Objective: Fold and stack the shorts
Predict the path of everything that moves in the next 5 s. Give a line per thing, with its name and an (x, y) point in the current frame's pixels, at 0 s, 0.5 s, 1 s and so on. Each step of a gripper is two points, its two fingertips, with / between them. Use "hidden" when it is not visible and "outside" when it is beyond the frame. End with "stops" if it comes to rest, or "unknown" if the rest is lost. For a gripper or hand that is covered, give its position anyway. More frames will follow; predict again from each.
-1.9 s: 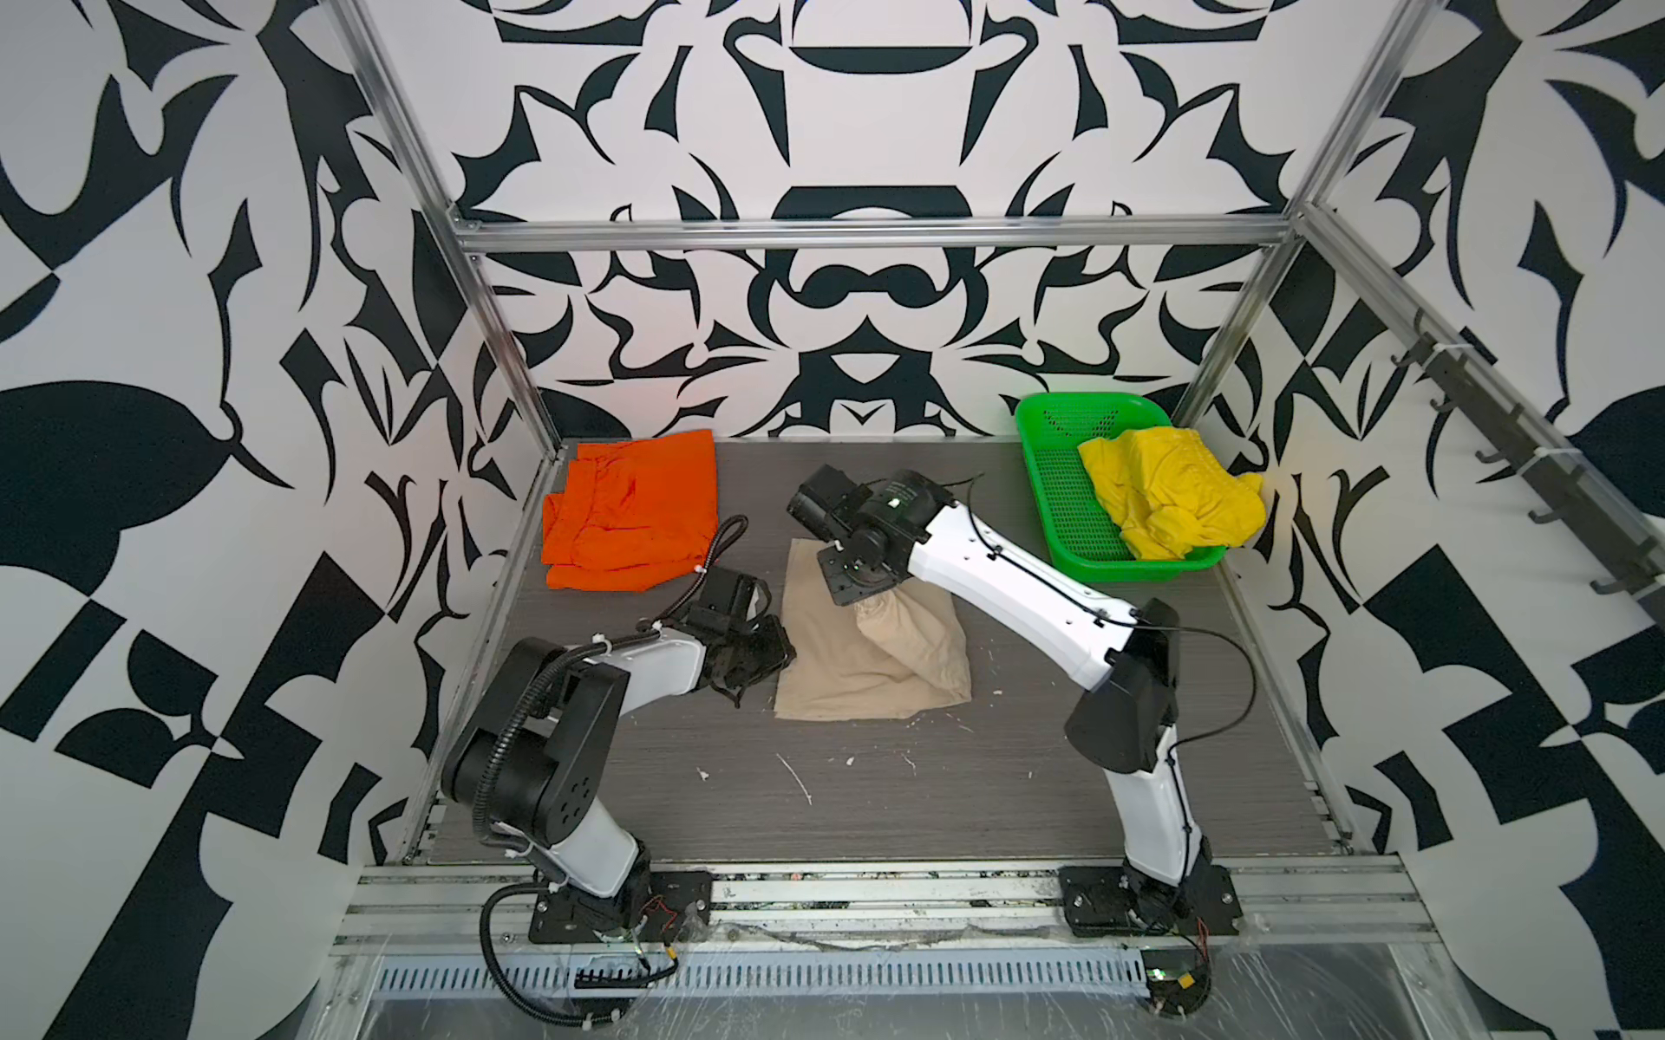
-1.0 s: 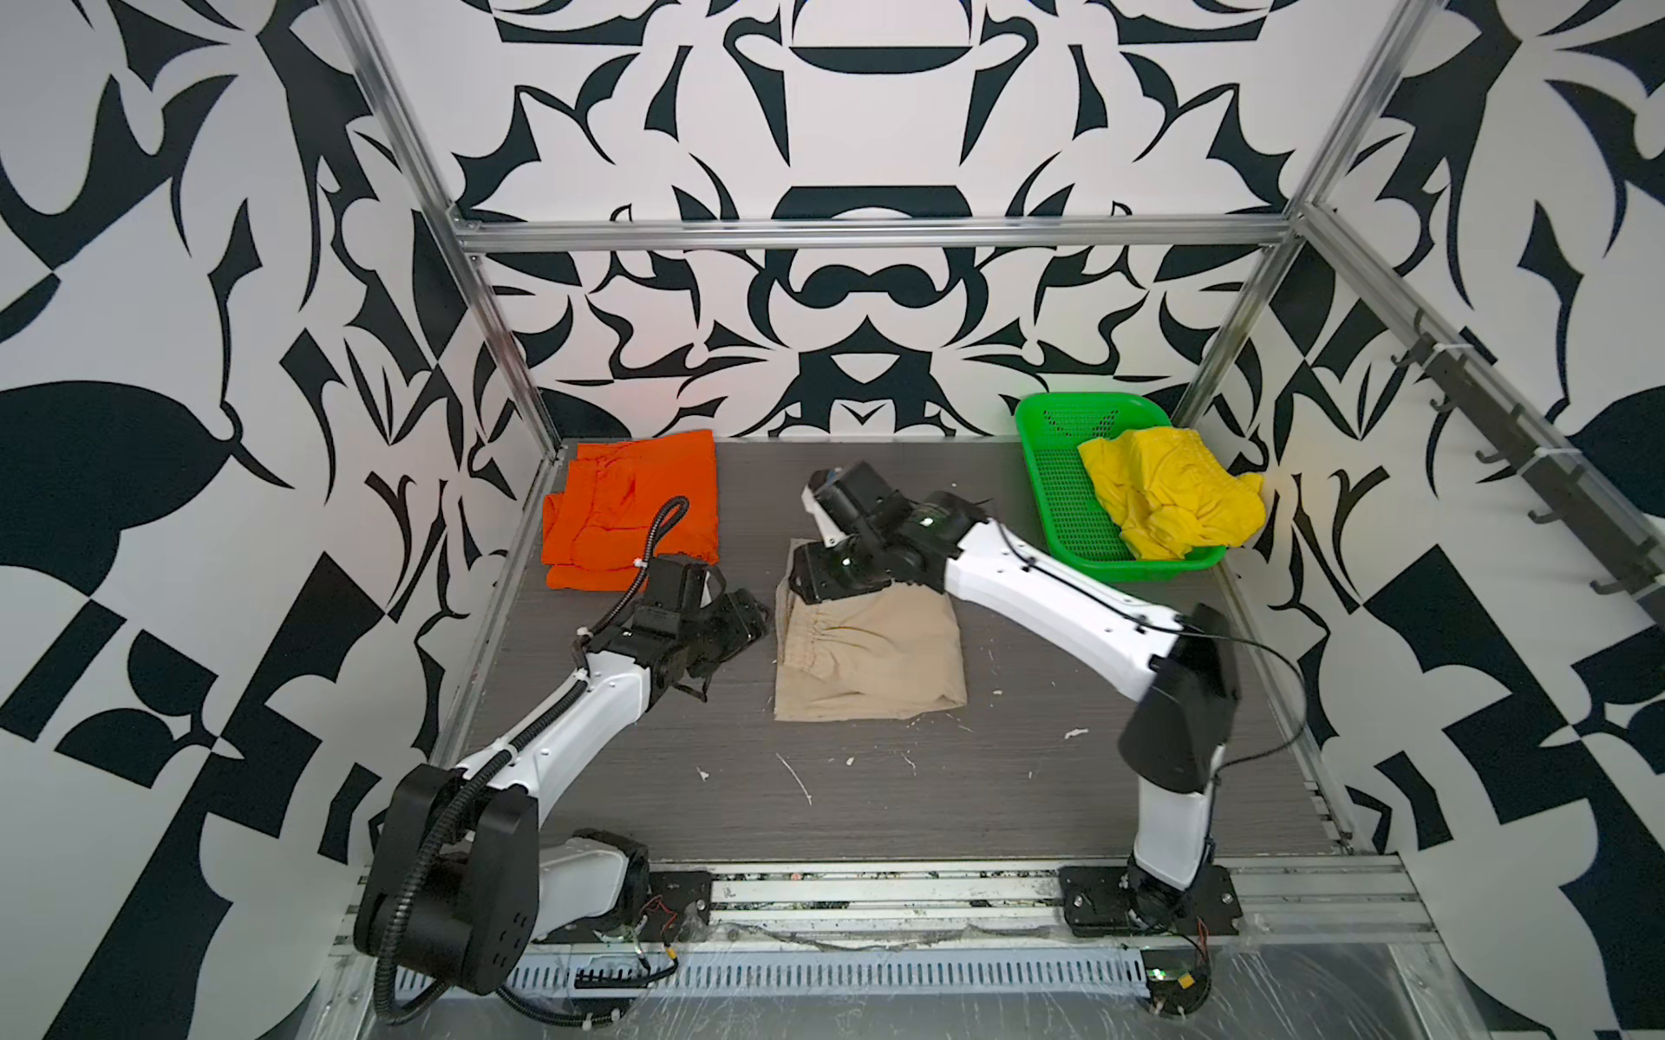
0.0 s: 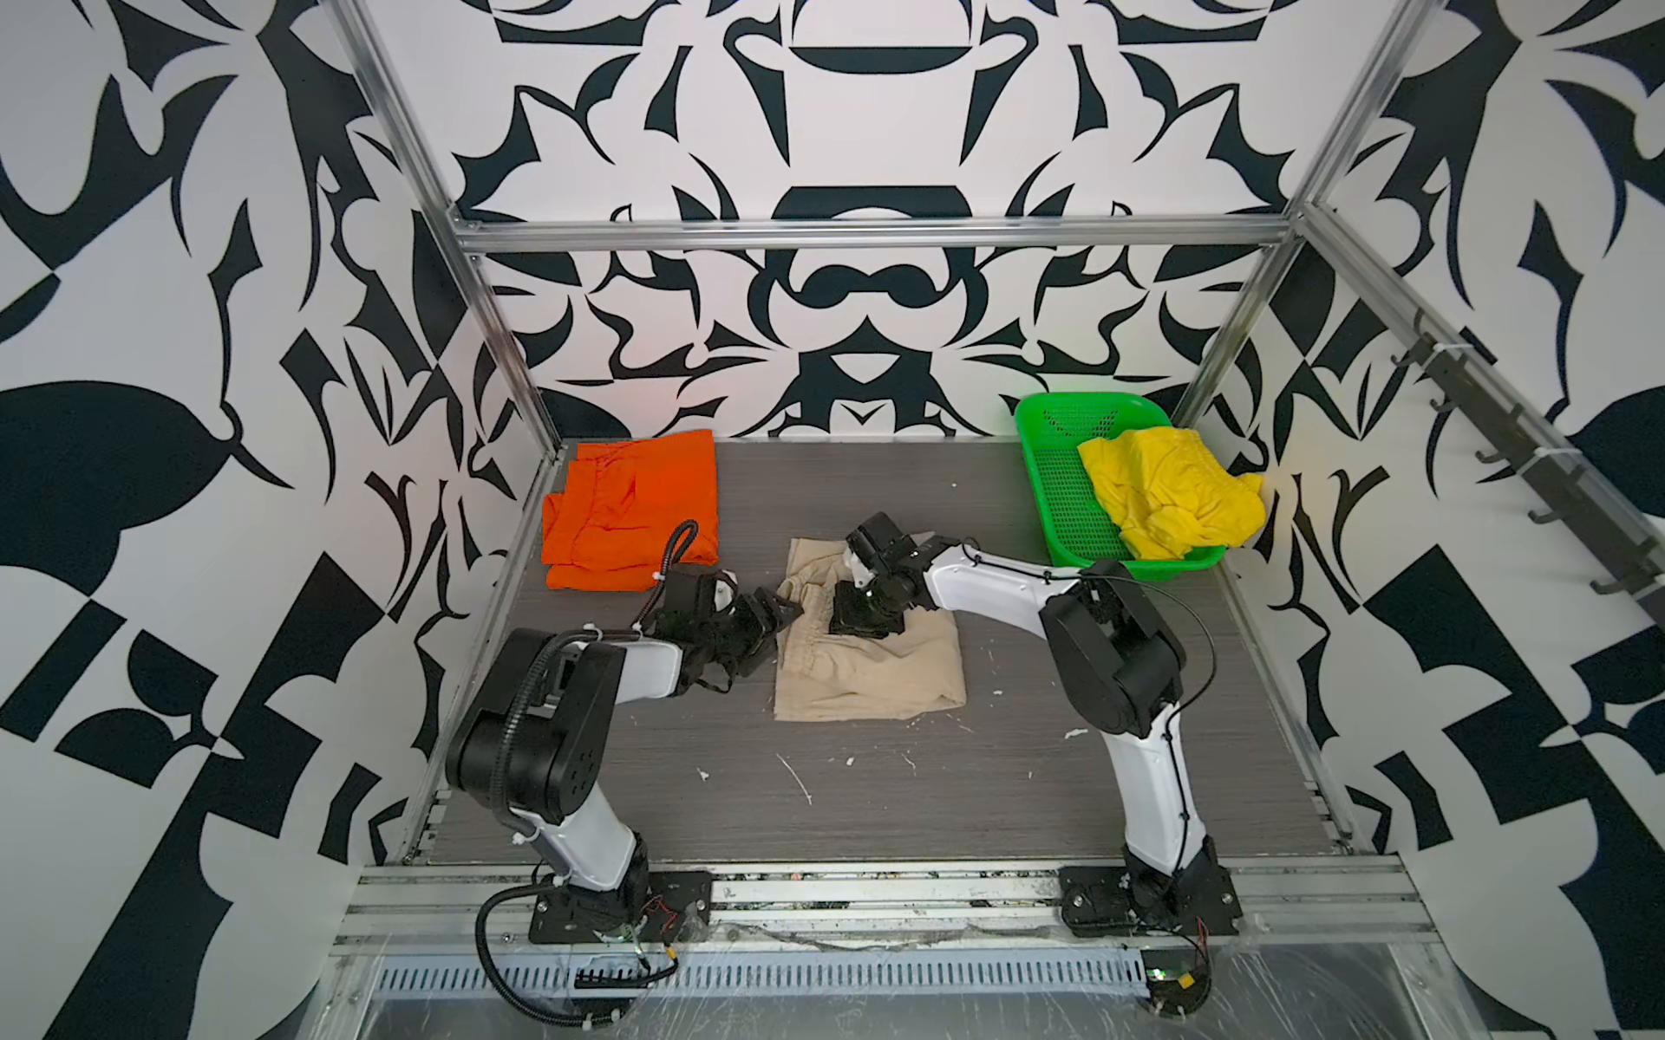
tan shorts: (866, 634) (869, 632) (858, 624) (809, 546) (748, 509) (705, 481) (678, 466) (659, 468) (641, 482) (634, 505) (635, 510)
robot's left gripper: (778, 644)/(802, 612) (804, 636)/(819, 615) (799, 604)/(804, 600) (780, 507)/(788, 506) (725, 455)/(733, 455) (697, 427)/(704, 428) (666, 413)/(674, 414) (637, 420)/(644, 420) (604, 445)/(611, 444) (554, 506)/(597, 492) (572, 436)/(620, 427)
robot's right gripper: (830, 630)/(844, 632) (832, 630)/(842, 632) (863, 605)/(888, 611) (923, 601)/(948, 610) (935, 636)/(961, 644) (942, 647)/(968, 655) (942, 647)/(968, 656) (942, 649)/(969, 657) (942, 650)/(969, 658) (942, 653)/(968, 661) (935, 634)/(961, 643)

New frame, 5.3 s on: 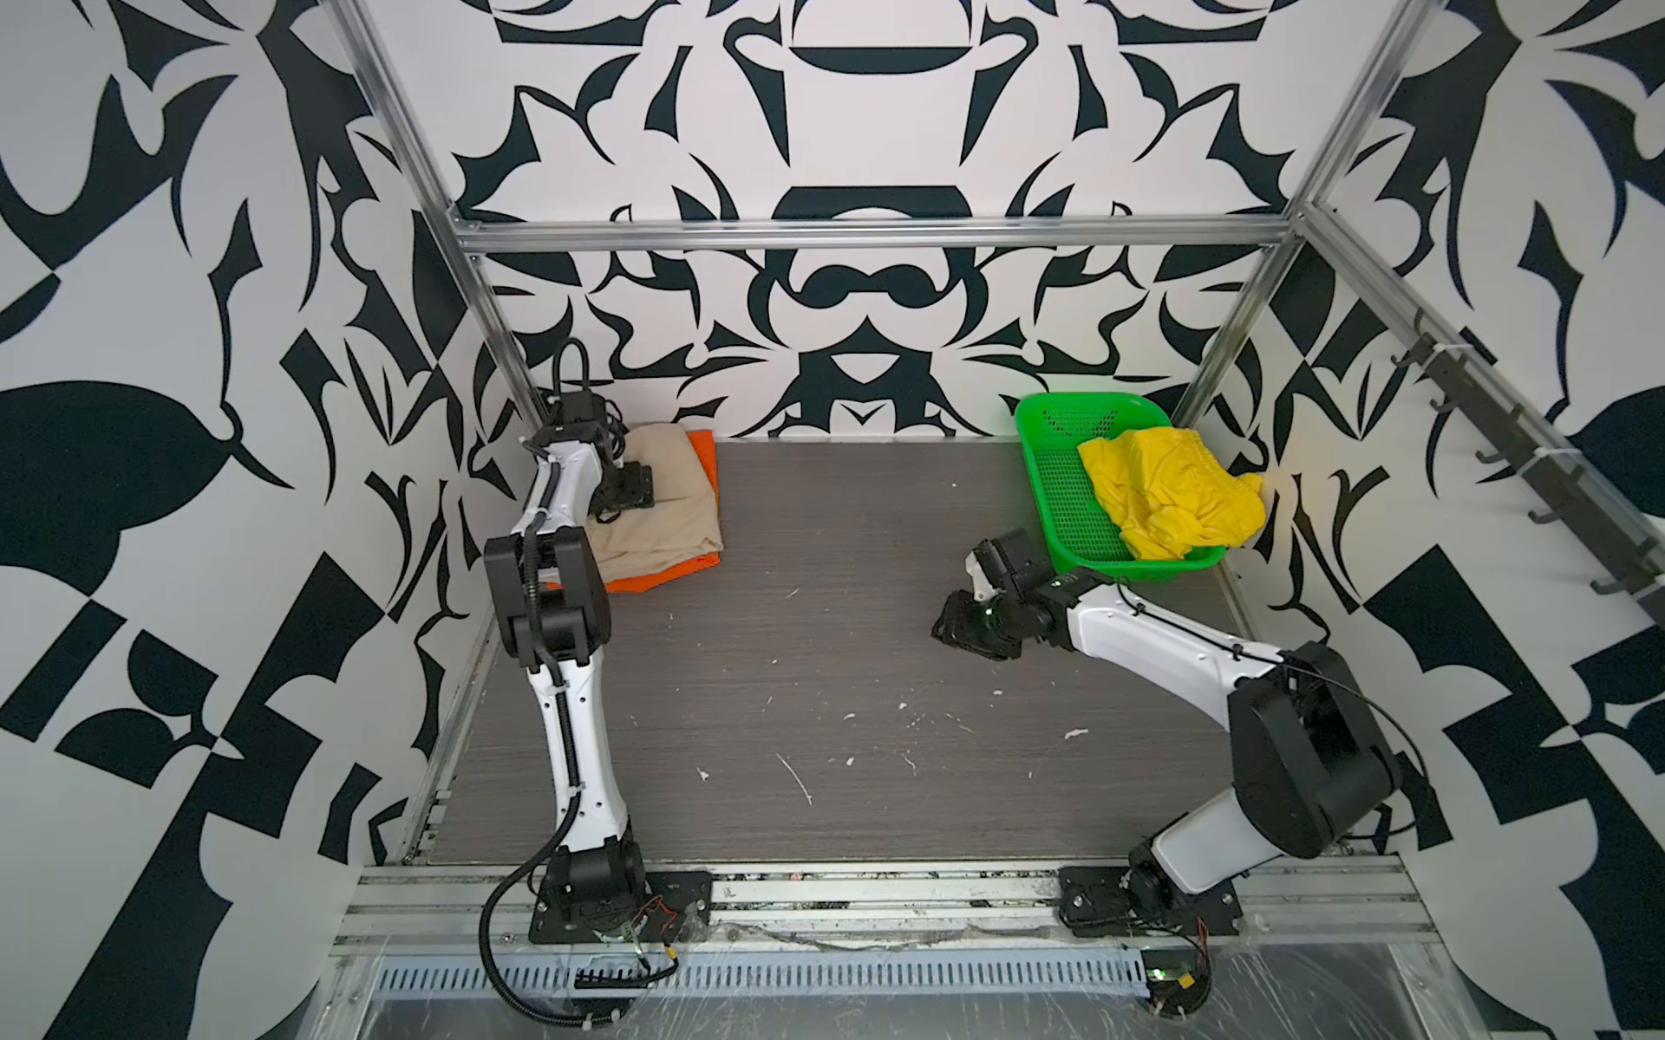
yellow shorts: (1171, 491) (1171, 491) (1171, 491) (1171, 491) (1171, 491) (1171, 491) (1171, 491) (1169, 490) (1167, 488) (1164, 485) (1144, 467)
green plastic basket: (1119, 486) (1119, 486) (1119, 486) (1119, 486) (1119, 486) (1119, 486) (1119, 486) (1117, 487) (1115, 488) (1111, 489) (1082, 497)
robot's left gripper: (599, 505)/(645, 499) (596, 511)/(645, 498) (556, 474)/(606, 458) (545, 492)/(581, 475) (567, 490)/(572, 485) (566, 495)/(587, 470) (578, 446)/(608, 426) (720, 493)/(762, 487) (744, 551)/(787, 541) (748, 540)/(791, 529) (740, 503)/(786, 495)
robot's right gripper: (932, 633)/(958, 641) (933, 629)/(959, 637) (933, 606)/(959, 613) (933, 600)/(959, 608) (934, 598)/(960, 606) (936, 594)/(962, 601) (940, 588)/(967, 594) (1066, 504)/(1103, 511) (1147, 490)/(1188, 492) (1185, 454)/(1186, 454) (1216, 347)/(1217, 347)

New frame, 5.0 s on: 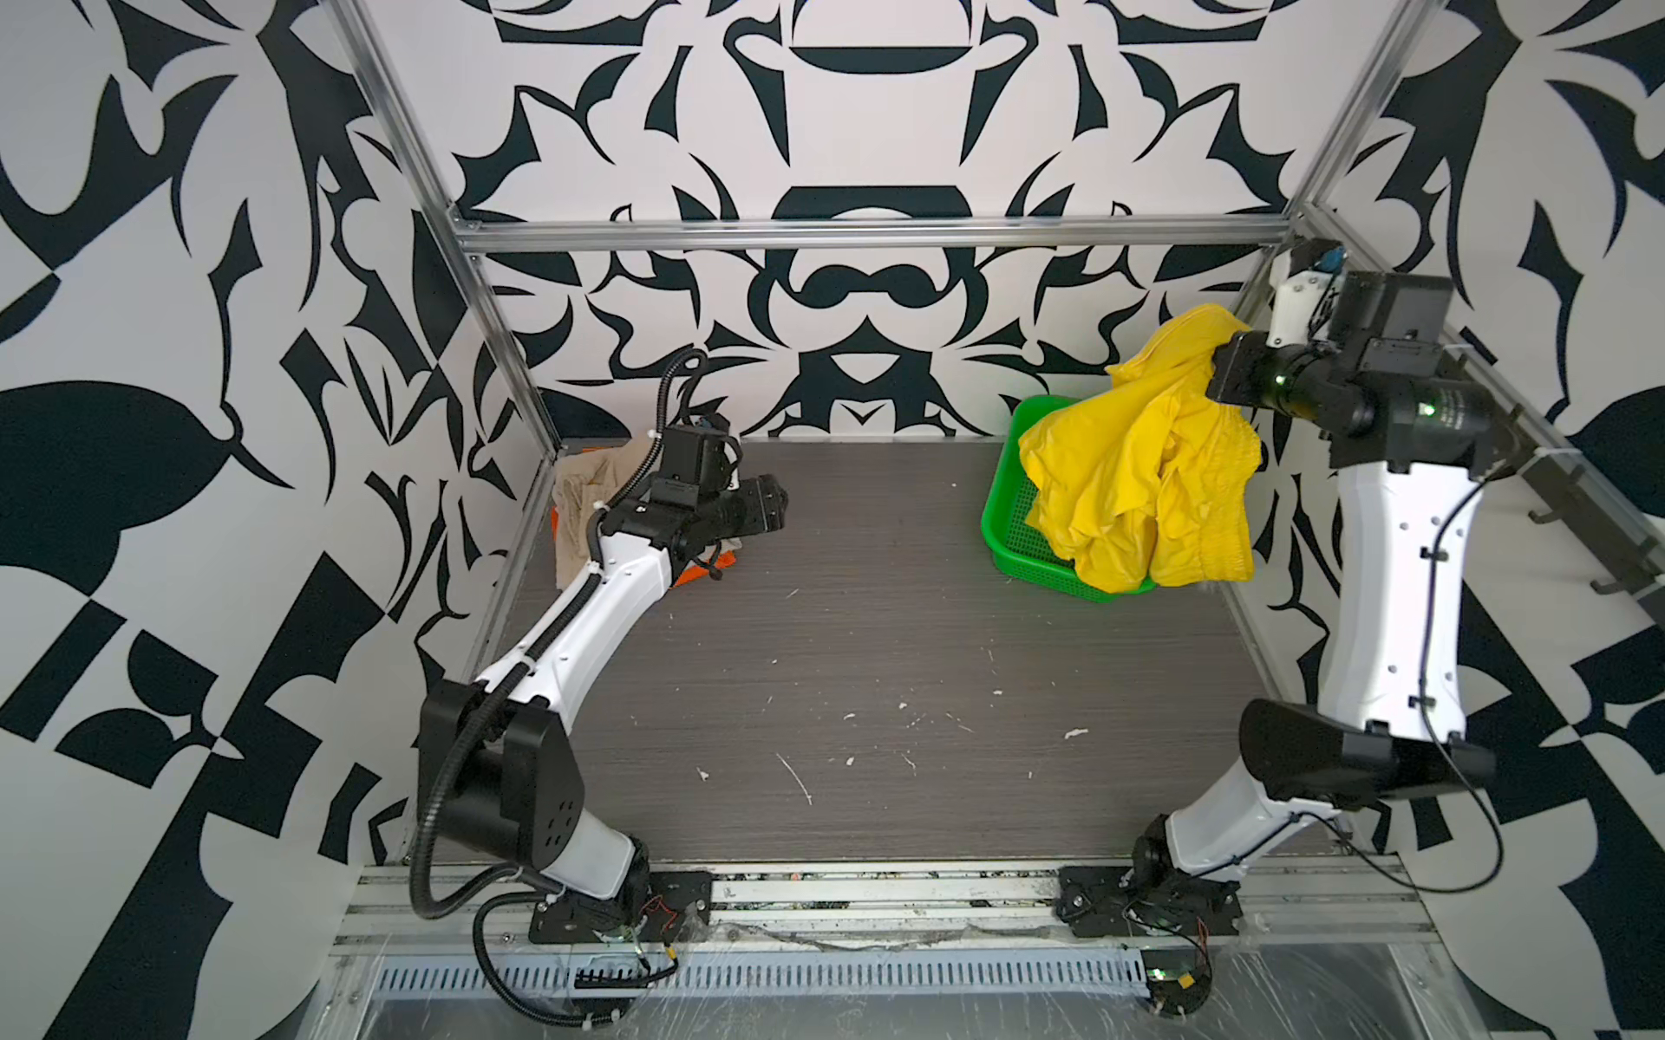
yellow shorts: (1150, 465) (1061, 491) (853, 616) (807, 650) (807, 650) (808, 651) (814, 653) (816, 650) (836, 609) (856, 590) (877, 603)
green plastic basket: (1082, 497) (1082, 497) (1080, 499) (1086, 498) (1112, 491) (1132, 486) stops
robot's left gripper: (742, 506)/(787, 498) (736, 511)/(782, 502) (718, 510)/(767, 500) (716, 526)/(764, 515) (718, 538)/(767, 528) (779, 671)/(826, 668) (779, 710)/(830, 715) (763, 716)/(812, 722) (766, 639)/(769, 640) (688, 494)/(696, 496) (740, 514)/(788, 530)
robot's right gripper: (1216, 353)/(1217, 353) (1105, 342)/(1105, 342) (915, 477)/(940, 469) (940, 526)/(974, 529) (1015, 537)/(1053, 542) (941, 635)/(983, 630) (939, 666)/(982, 673) (957, 659)/(971, 662) (984, 602)/(984, 603) (1027, 475)/(1028, 475) (999, 514)/(1000, 514)

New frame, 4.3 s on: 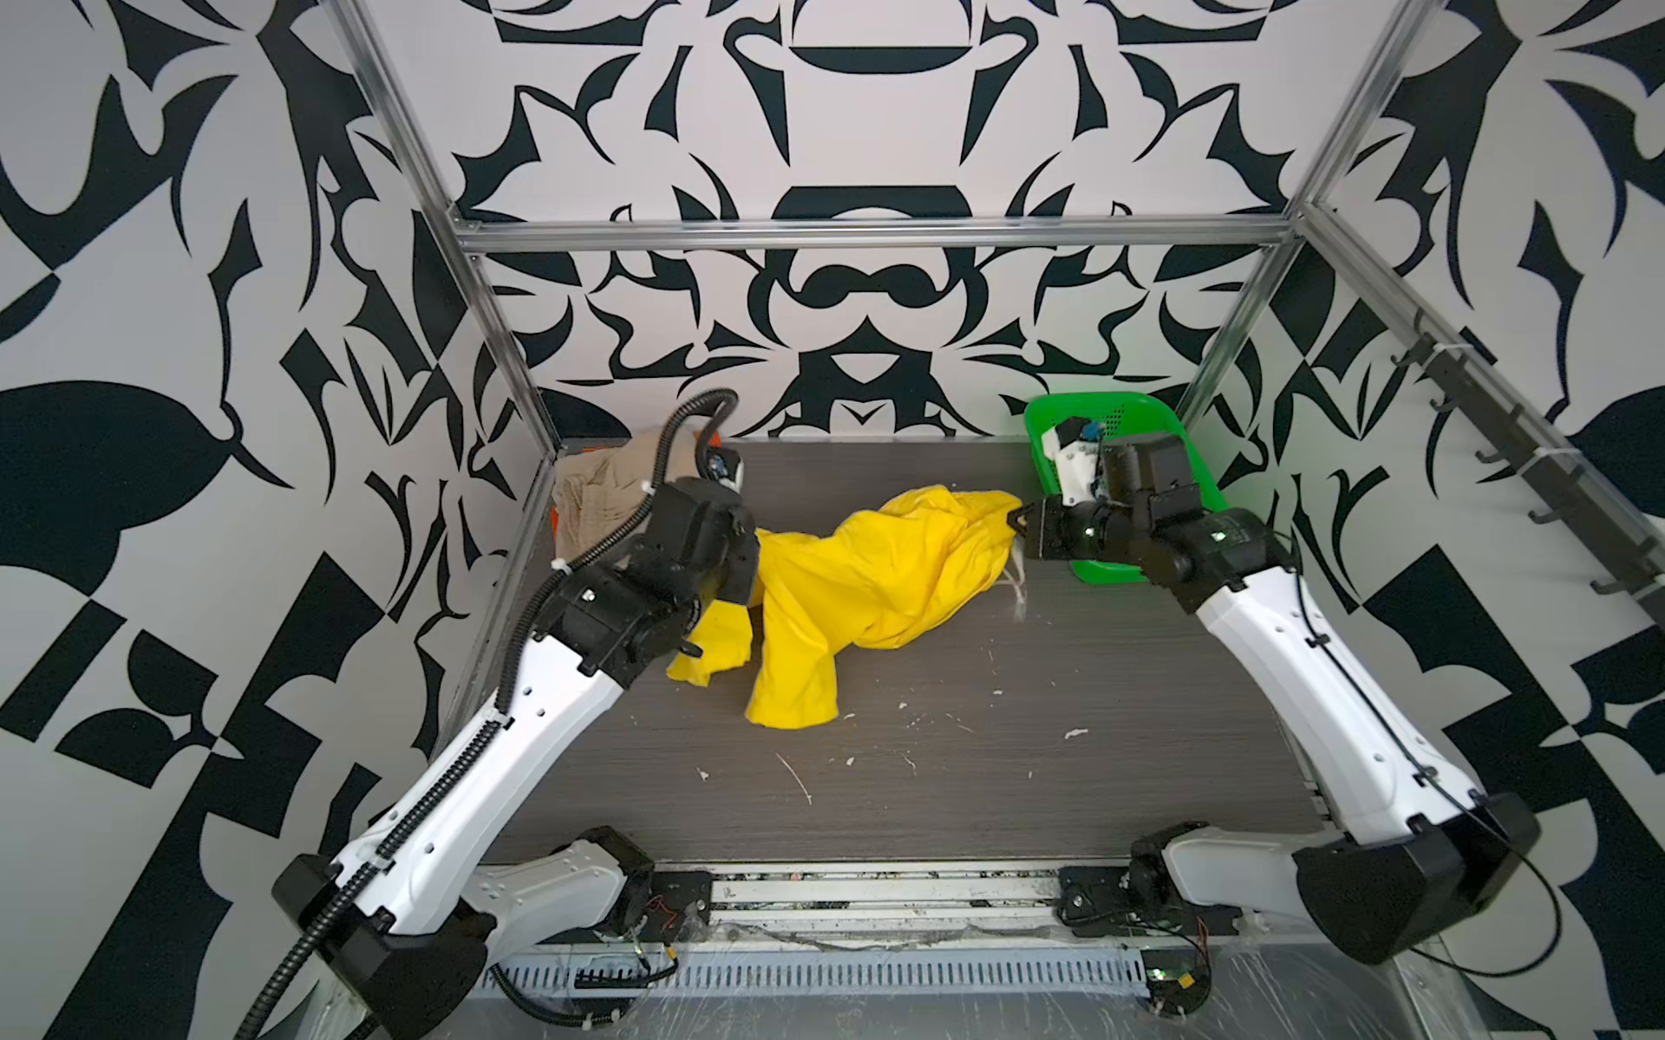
yellow shorts: (848, 585) (869, 598) (890, 611) (866, 610) (843, 608) (838, 614) (830, 614) (835, 564) (829, 563) (911, 581) (964, 545)
robot's left gripper: (724, 534)/(729, 535) (719, 507)/(763, 524) (851, 538)/(897, 577) (901, 553)/(911, 560) (882, 520)/(883, 521) (882, 529)/(884, 530) (883, 525)/(884, 526) (796, 421)/(797, 422) (842, 406)/(849, 413) (832, 464)/(874, 498) (769, 515)/(816, 546)
robot's right gripper: (1014, 518)/(1015, 518) (1016, 496)/(1017, 496) (947, 509)/(948, 509) (928, 503)/(937, 503) (979, 644)/(1018, 608) (954, 704)/(980, 657) (947, 681)/(952, 673) (925, 609)/(925, 608) (921, 644)/(921, 643) (969, 556)/(969, 557) (967, 404)/(967, 405)

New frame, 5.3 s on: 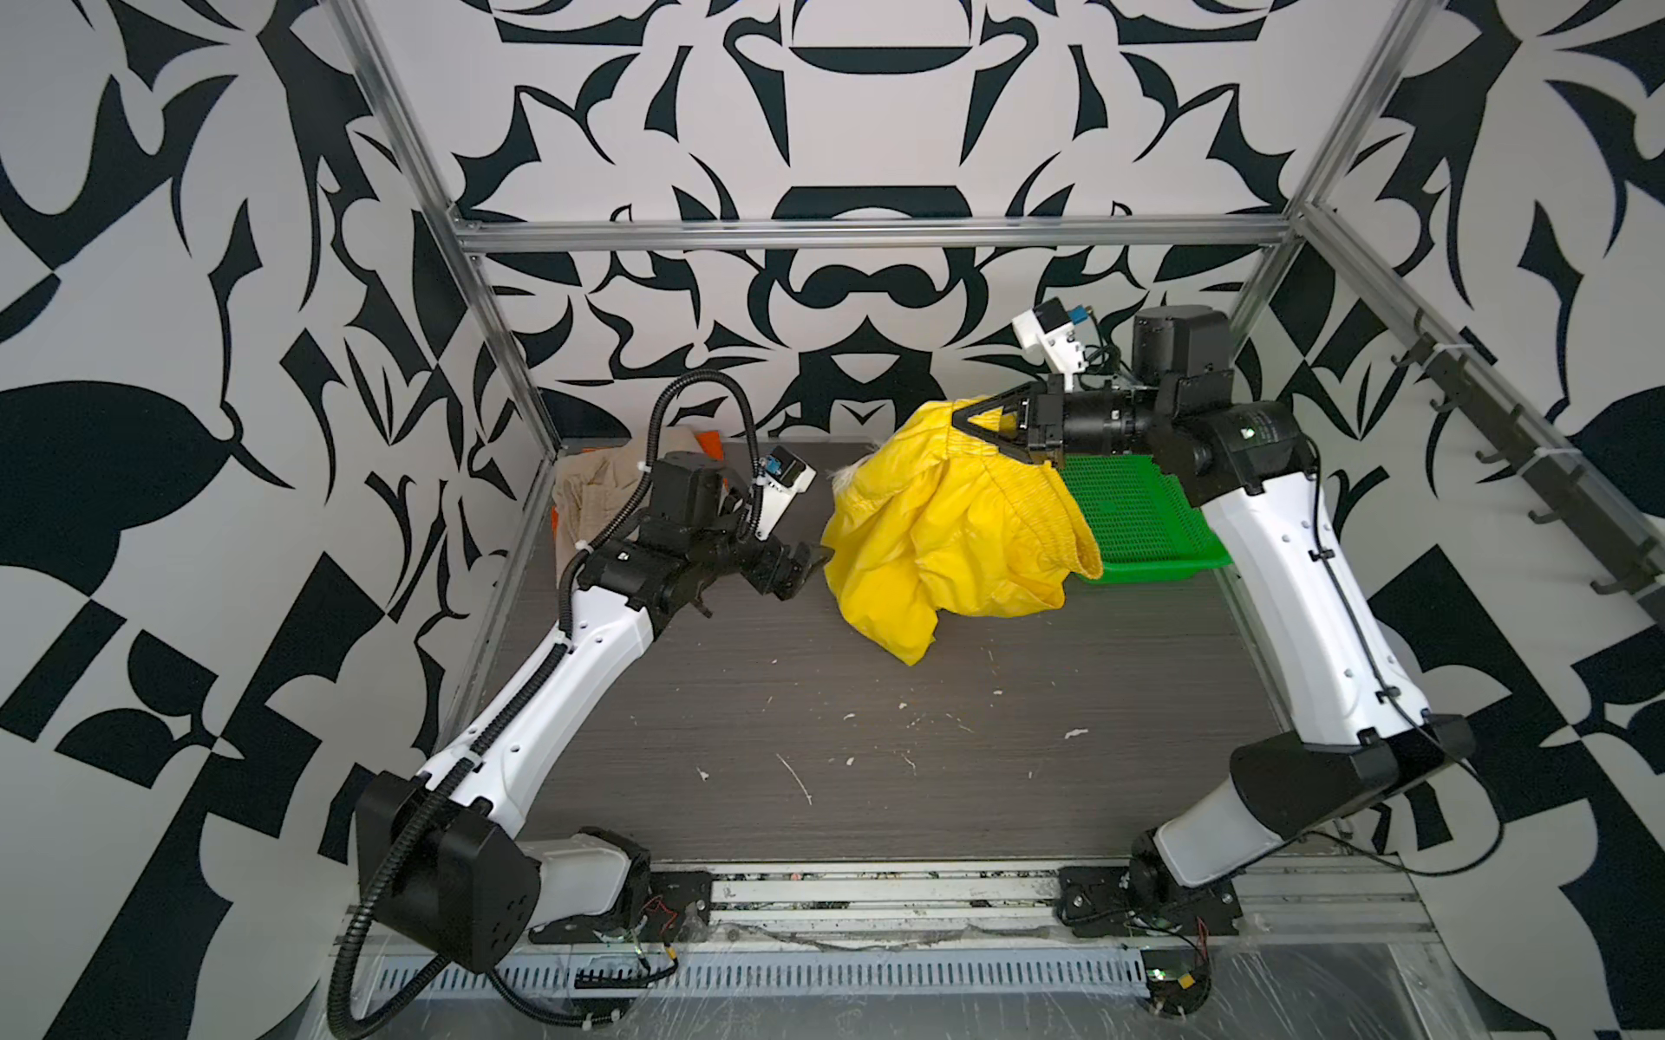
yellow shorts: (955, 528) (928, 513) (901, 498) (880, 500) (881, 571) (882, 642) (882, 642) (883, 640) (902, 613) (924, 584) (916, 545)
robot's left gripper: (789, 514)/(832, 554) (843, 530)/(863, 587) (820, 538)/(820, 539) (753, 464)/(753, 465) (834, 658)/(852, 690) (744, 657)/(779, 645) (730, 754)/(761, 730) (748, 751)/(757, 743) (736, 686)/(737, 686) (656, 573)/(657, 572) (689, 508)/(690, 508)
robot's right gripper: (952, 427)/(953, 427) (953, 472)/(953, 473) (959, 463)/(959, 464) (962, 422)/(963, 423) (1027, 626)/(1028, 627) (1040, 645)/(1041, 646) (1039, 650)/(1040, 651) (1038, 652)/(1039, 653) (1044, 622)/(1045, 623) (1086, 532)/(1087, 533) (1064, 504)/(1065, 504)

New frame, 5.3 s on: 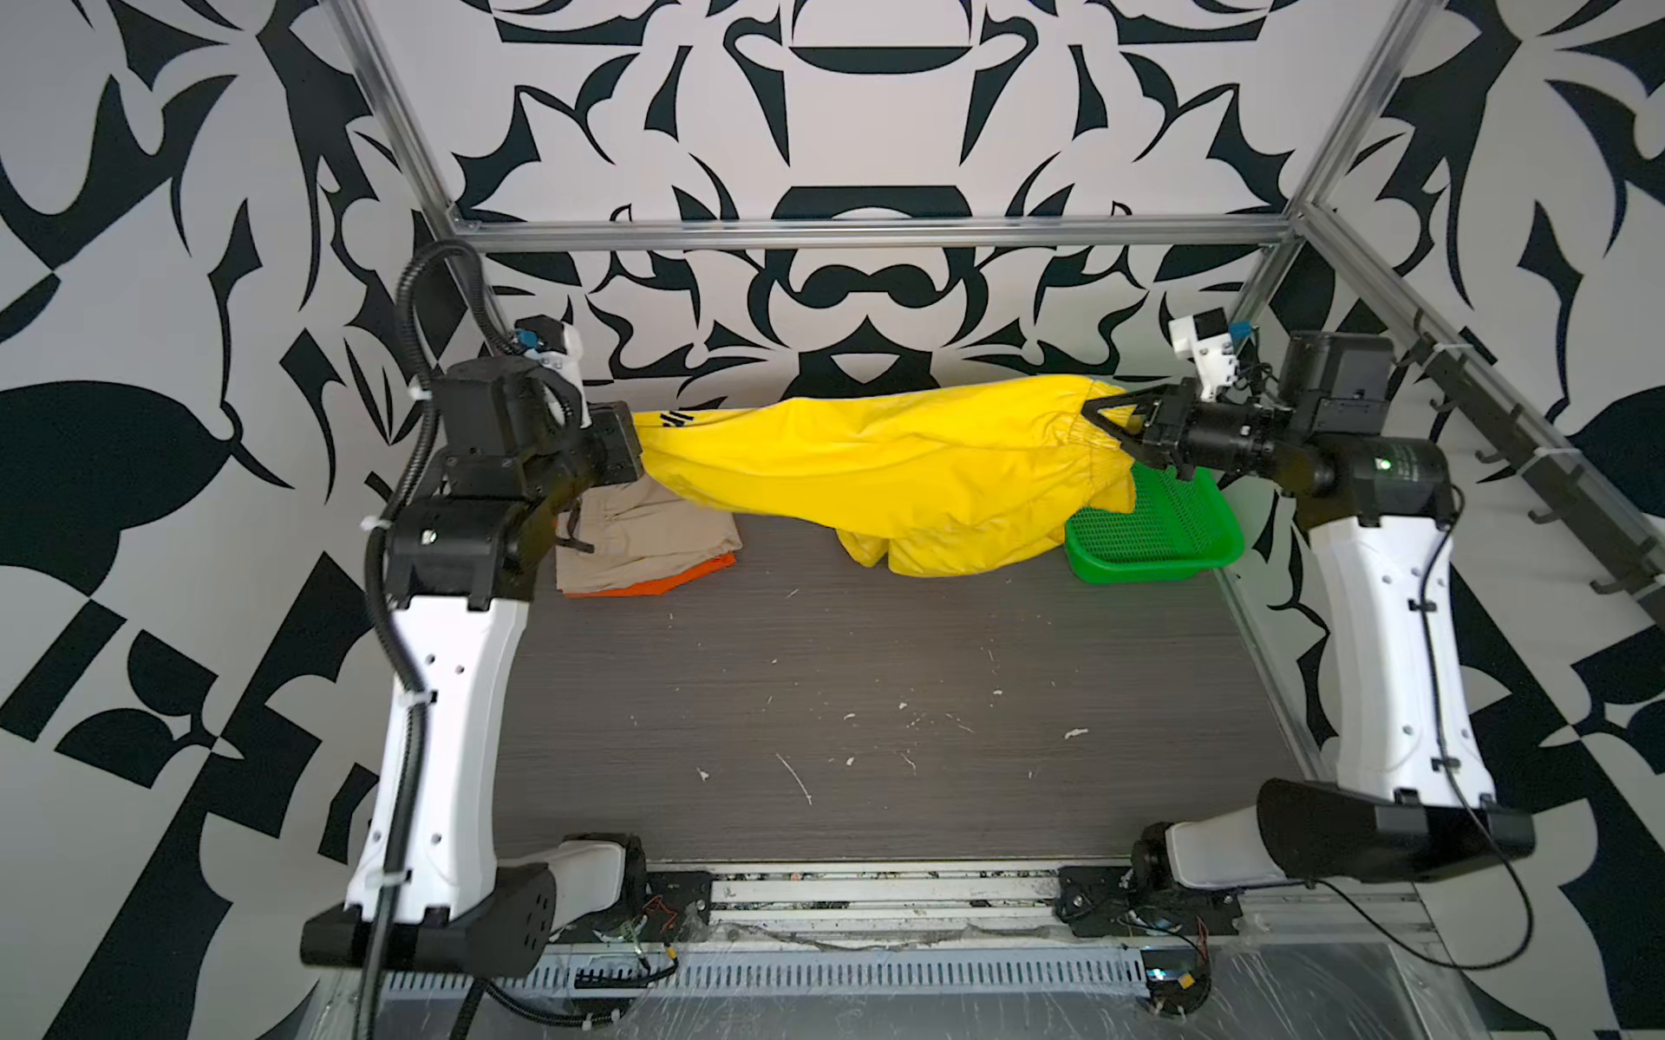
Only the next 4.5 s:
yellow shorts: (916, 471) (905, 569) (866, 484) (850, 487) (869, 570) (882, 611) (884, 619) (889, 632) (895, 648) (900, 660)
robot's left gripper: (623, 417)/(624, 417) (548, 437)/(548, 437) (632, 310)/(632, 310) (647, 484)/(647, 484) (668, 637)/(669, 637) (653, 674)/(691, 651) (709, 687)/(737, 659) (701, 727)/(726, 693) (705, 679)/(727, 657) (733, 648)/(747, 636)
robot's right gripper: (1085, 414)/(1086, 415) (1125, 444)/(1125, 445) (1012, 330)/(1012, 331) (1006, 477)/(1006, 478) (1009, 649)/(1010, 650) (1056, 653)/(1090, 670) (969, 704)/(998, 715) (1015, 734)/(1043, 751) (963, 660)/(990, 668) (971, 687)/(998, 697)

